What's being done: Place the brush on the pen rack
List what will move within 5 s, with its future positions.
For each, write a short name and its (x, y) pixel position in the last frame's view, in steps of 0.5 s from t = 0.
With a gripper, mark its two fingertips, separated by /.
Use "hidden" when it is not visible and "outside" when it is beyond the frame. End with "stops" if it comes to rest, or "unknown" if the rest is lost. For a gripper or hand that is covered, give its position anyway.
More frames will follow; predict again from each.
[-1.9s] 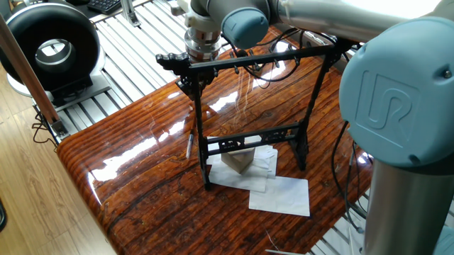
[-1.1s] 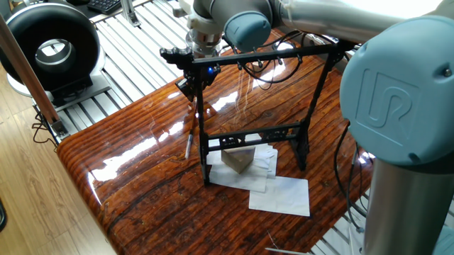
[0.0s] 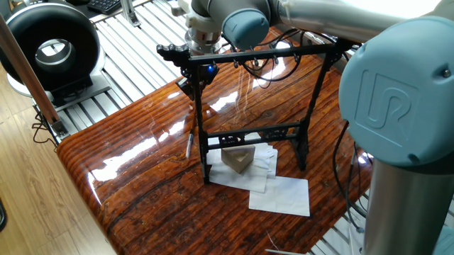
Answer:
gripper: (191, 99)/(199, 95) (192, 99)/(199, 95) (193, 98)/(200, 94) (192, 98)/(200, 94) (194, 99)/(201, 95) (195, 101)/(202, 97) (193, 105)/(201, 101) (194, 110)/(201, 107) (194, 118)/(202, 115) (193, 122)/(201, 119) (193, 123)/(201, 120)

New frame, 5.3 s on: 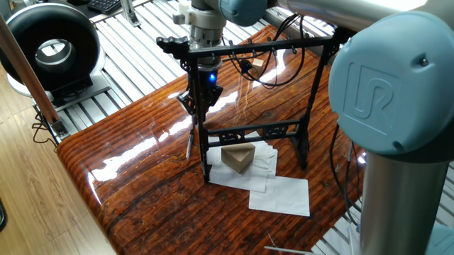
gripper: (194, 123)/(202, 120) (195, 122)/(203, 119) (192, 120)/(201, 119) (191, 119)/(200, 118) (192, 119)/(200, 118) (192, 119)/(200, 118) (193, 118)/(199, 117) (195, 117)/(201, 116) (189, 116)/(198, 116) (187, 117)/(195, 117) (192, 118)/(192, 118)

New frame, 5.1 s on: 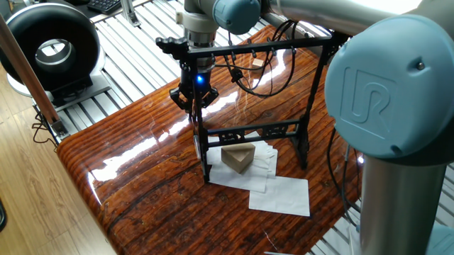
calligraphy brush: (194, 123) (194, 122) (194, 122) (193, 120) (191, 116) (189, 112) (187, 109) (185, 105) (184, 100) (182, 96) (181, 93)
gripper: (193, 119)/(194, 119) (193, 119)/(193, 119) (194, 118)/(194, 118) (193, 116)/(193, 116) (191, 113)/(191, 113) (189, 109)/(189, 109) (185, 105)/(185, 105) (183, 100)/(184, 100) (182, 95)/(182, 95) (179, 92)/(180, 92) (177, 88)/(177, 88)

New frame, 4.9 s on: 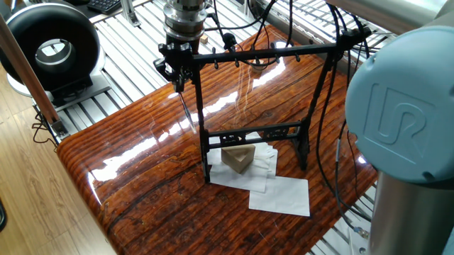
calligraphy brush: (181, 94) (180, 89) (180, 83) (181, 77) (181, 73) (176, 70) (168, 69) (165, 68) (167, 70) stops
gripper: (178, 90)/(179, 90) (177, 86)/(177, 86) (179, 83)/(180, 82) (180, 77)/(181, 77) (182, 75)/(183, 74) (178, 72)/(178, 72) (168, 69)/(168, 69) (167, 70)/(167, 70) (169, 73)/(169, 72) stops

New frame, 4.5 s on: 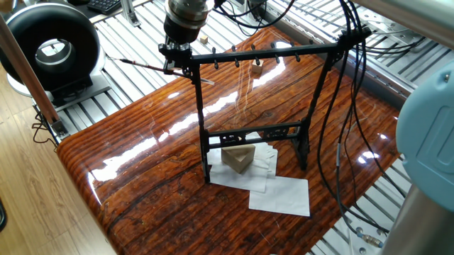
calligraphy brush: (167, 70) (170, 70) (172, 70) (170, 67) (173, 67) (170, 64) (167, 58) (162, 52) (155, 45) stops
gripper: (168, 73)/(168, 73) (170, 73)/(170, 73) (174, 72)/(174, 72) (172, 70)/(172, 69) (175, 69)/(175, 69) (172, 67)/(172, 67) (168, 61)/(168, 60) (164, 54)/(164, 54) (160, 48)/(160, 48) stops

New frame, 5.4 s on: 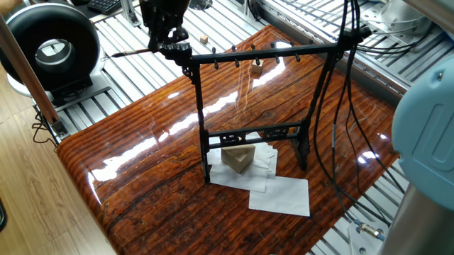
calligraphy brush: (152, 50) (150, 53) (160, 59) (170, 65) (181, 72) (191, 70) (196, 68) (199, 67) (199, 67) (208, 66) (216, 66)
gripper: (155, 52)/(155, 51) (155, 56)/(155, 56) (166, 63)/(166, 62) (179, 69)/(178, 69) (186, 74)/(186, 73) (193, 73)/(193, 73) (200, 69)/(200, 69) (201, 68)/(201, 68) (200, 68)/(200, 68) (210, 67)/(210, 67) (225, 66)/(225, 66)

